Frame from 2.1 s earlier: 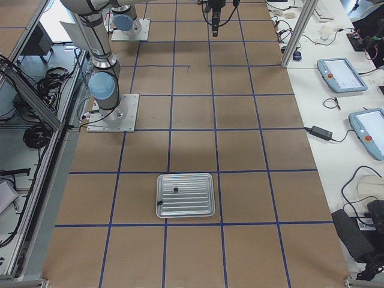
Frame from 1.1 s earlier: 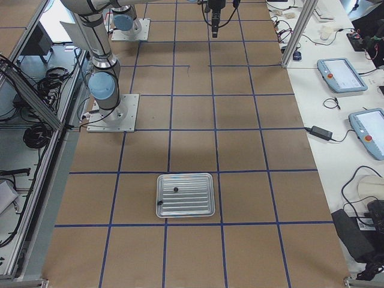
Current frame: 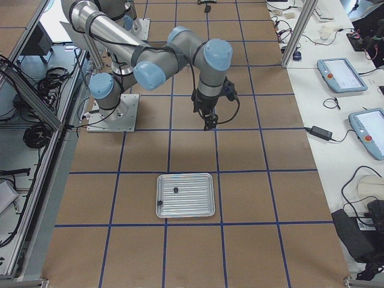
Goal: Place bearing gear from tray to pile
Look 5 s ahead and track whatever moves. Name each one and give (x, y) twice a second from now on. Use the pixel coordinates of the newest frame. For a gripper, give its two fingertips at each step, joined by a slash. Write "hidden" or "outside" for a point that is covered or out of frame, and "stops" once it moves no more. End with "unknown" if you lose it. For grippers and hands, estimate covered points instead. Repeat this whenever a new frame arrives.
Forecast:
small black bearing gear: (160, 202) hidden hidden hidden hidden hidden (177, 171) (192, 115) (202, 75) (201, 69) (200, 62)
left gripper: (206, 130)/(214, 127) (192, 161)/(200, 159) (179, 193)/(185, 191) (167, 215)/(173, 214) (164, 213)/(169, 211) (164, 210)/(169, 208) (176, 172)/(179, 170) (191, 117)/(194, 115) (203, 76)/(204, 74) (207, 67)/(208, 65) (211, 58)/(211, 56)

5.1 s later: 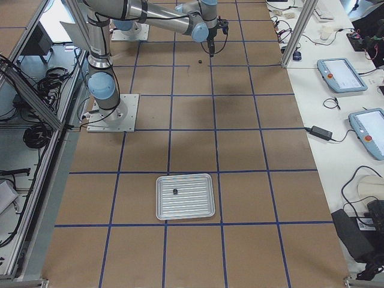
small black bearing gear: (175, 191) (175, 191) (175, 191) (175, 191) hidden hidden hidden hidden (185, 183) (196, 139) (207, 99)
left gripper: (212, 57)/(212, 55) (207, 94)/(209, 92) (202, 131)/(207, 129) (197, 162)/(203, 160) (190, 176)/(195, 174) (183, 190)/(188, 188) (178, 201)/(182, 198) (179, 199)/(183, 197) (184, 184)/(187, 183) (195, 141)/(198, 139) (205, 100)/(208, 98)
right gripper: (206, 13)/(209, 12) (206, 24)/(208, 22) (207, 35)/(207, 33) (206, 45)/(206, 43) (204, 52)/(204, 50) (202, 60)/(202, 57) (201, 64)/(201, 62) (202, 58)/(203, 56) (204, 49)/(205, 47) (205, 29)/(207, 28) (206, 13)/(209, 12)

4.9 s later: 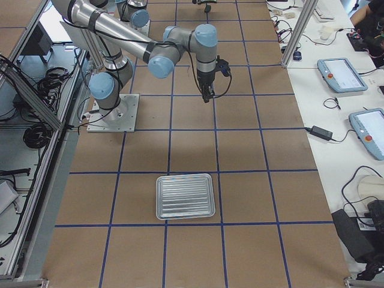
small black bearing gear: (206, 101) (207, 82) (208, 65) (208, 65) (208, 65) (208, 65) (208, 65) (208, 65) (208, 65) (208, 65) hidden
left gripper: (205, 102)/(208, 101) (207, 83)/(209, 81) (208, 64)/(209, 62) (211, 58)/(211, 56) (213, 52)/(213, 49) (213, 49)/(213, 46) stops
right gripper: (206, 13)/(209, 12) (206, 13)/(209, 12) (206, 13)/(209, 12) (206, 13)/(209, 12) (206, 13)/(209, 12) (207, 25)/(209, 24) (209, 45)/(211, 43) (212, 65)/(212, 62) (211, 67)/(211, 65) (210, 67)/(210, 65) outside

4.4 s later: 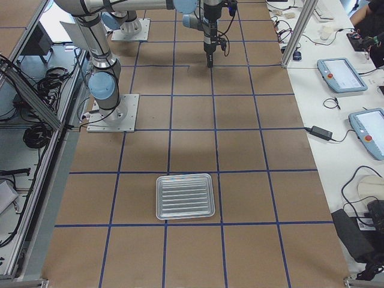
right gripper: (210, 67)/(210, 65) outside outside outside outside outside outside outside outside outside (207, 13)/(209, 12)

